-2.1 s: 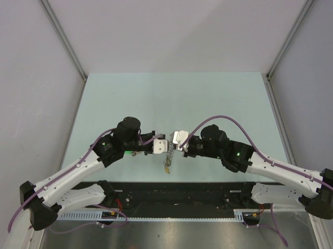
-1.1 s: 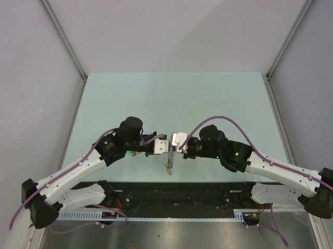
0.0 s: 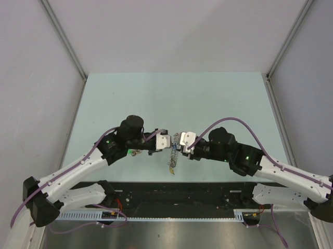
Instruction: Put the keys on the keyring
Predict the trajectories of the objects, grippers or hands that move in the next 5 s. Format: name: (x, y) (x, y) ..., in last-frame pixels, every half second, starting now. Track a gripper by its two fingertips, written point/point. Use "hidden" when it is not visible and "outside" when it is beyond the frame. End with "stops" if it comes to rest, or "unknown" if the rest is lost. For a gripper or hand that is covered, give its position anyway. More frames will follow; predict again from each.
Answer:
metal keyring disc with rings: (174, 149) (175, 149) (176, 150) (176, 150) (176, 150) (176, 150) (175, 150) (175, 150) (173, 146) (175, 142) (176, 142)
key with yellow tag: (172, 170) (172, 170) (173, 170) (173, 170) (172, 171) (172, 171) (172, 171) (172, 171) (172, 166) (174, 162) (174, 163)
robot's left gripper: (173, 145)/(173, 145) (174, 145)/(174, 145) (174, 145)/(174, 145) (175, 146)/(175, 146) (175, 146)/(175, 146) (174, 148)/(174, 148) (174, 147)/(174, 147) (174, 148)/(174, 148) (172, 140)/(172, 140) (174, 138)/(174, 138) (174, 138)/(174, 138)
robot's right gripper: (176, 149)/(177, 145) (182, 147)/(183, 145) (180, 146)/(181, 144) (179, 146)/(179, 145) (179, 145)/(179, 145) (178, 147)/(178, 147) (178, 147)/(178, 147) (174, 146)/(174, 146) (178, 145)/(178, 145) (178, 146)/(178, 146) (182, 143)/(182, 143)

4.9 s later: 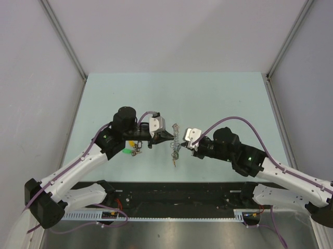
metal keyring disc with rings: (176, 141) (174, 146) (174, 147) (173, 149) (173, 150) stops
key with yellow tag: (174, 162) (171, 167) (170, 168) (170, 169) (169, 171) stops
robot's left gripper: (174, 138)/(174, 138) (173, 141)/(173, 141) (172, 143)/(172, 143) (172, 145)/(172, 145) stops

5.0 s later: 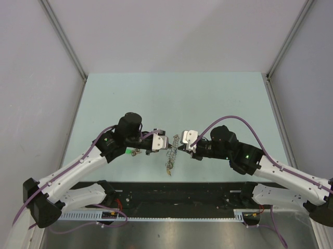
key with blue tag: (176, 151) (176, 151) (176, 152) (177, 151) (177, 151) (177, 151) (176, 152) (175, 153) (176, 153) (176, 153) (194, 168)

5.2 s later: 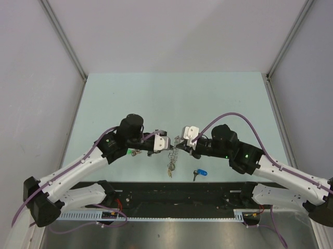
metal keyring disc with rings: (174, 153) (162, 137) (153, 139) (154, 138) (154, 140) (154, 140) (153, 140) (144, 135) stops
key with yellow tag: (170, 173) (162, 157) (160, 158) (160, 156) (162, 159) (160, 159) (160, 159) (154, 150) stops
key with blue tag: (200, 174) (200, 174) (200, 174) (200, 174) (200, 174) (198, 170) (197, 162) (190, 158) (189, 157) stops
robot's left gripper: (174, 148)/(174, 148) (160, 133)/(160, 133) (152, 134)/(152, 134) (151, 134)/(151, 134) (151, 134)/(151, 134) (151, 134)/(151, 134) (150, 133)/(150, 133) (142, 129)/(142, 129) stops
robot's right gripper: (176, 145)/(176, 145) (190, 151)/(193, 148) (199, 170)/(203, 170) (198, 171)/(201, 172) (200, 171)/(202, 171) (201, 172)/(201, 172) (196, 157)/(196, 157) (189, 153)/(189, 153) (186, 149)/(188, 147) (189, 151)/(191, 150) (187, 154)/(189, 153)

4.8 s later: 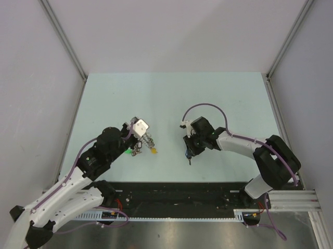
metal keyring disc with rings: (144, 134) (144, 135) (144, 135) (154, 140) (167, 145) (177, 139) (177, 142) stops
key with yellow tag: (153, 150) (154, 150) (154, 151) (160, 158) (169, 165) (175, 158) (173, 162) stops
key with blue tag: (188, 156) (188, 156) (188, 156) (187, 148) (185, 139) (184, 134) (184, 138) stops
robot's left gripper: (141, 128)/(141, 128) (141, 128)/(141, 128) (141, 128)/(141, 128) (148, 132)/(148, 132) (166, 140)/(166, 140) (178, 132)/(178, 132) (175, 137)/(175, 137) stops
robot's right gripper: (188, 154)/(190, 153) (187, 154)/(188, 153) (187, 154)/(187, 154) (186, 147)/(186, 147) (189, 137)/(189, 137) (189, 133)/(189, 133) (185, 134)/(185, 134) (184, 135)/(184, 135) stops

